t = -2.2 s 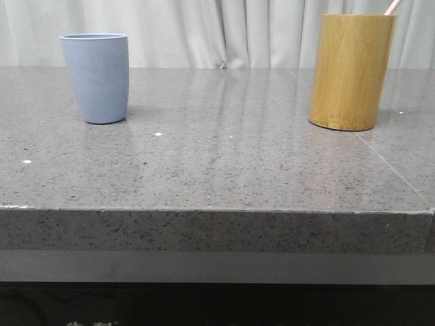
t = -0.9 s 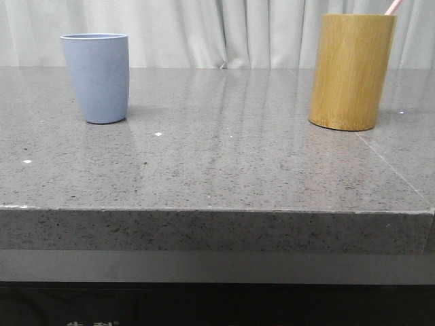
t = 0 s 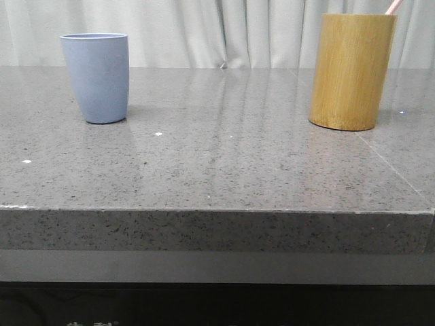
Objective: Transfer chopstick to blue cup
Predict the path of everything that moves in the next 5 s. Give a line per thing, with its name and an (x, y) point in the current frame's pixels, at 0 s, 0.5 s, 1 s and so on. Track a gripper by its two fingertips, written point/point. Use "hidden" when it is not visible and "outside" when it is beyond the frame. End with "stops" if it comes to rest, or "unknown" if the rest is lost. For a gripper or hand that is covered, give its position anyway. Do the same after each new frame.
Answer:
blue cup: (98, 77) (98, 77) (98, 77) (98, 77) (98, 77) (102, 73) (163, 52) (218, 53) (243, 73) (246, 80) (249, 80)
black gripper: outside outside outside (29, 3)/(86, 1) (46, 36)/(86, 36) (64, 55)/(82, 54) (128, 32)/(138, 31) (184, 33)/(194, 32) (210, 56)/(220, 54) (210, 54)/(235, 53) outside

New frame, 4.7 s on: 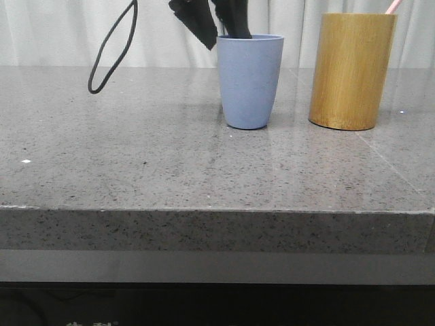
pink chopstick: (371, 42) (371, 42) (371, 42) (371, 42) (371, 42) (370, 39) (369, 37) hidden (260, 13) (273, 30) (274, 37)

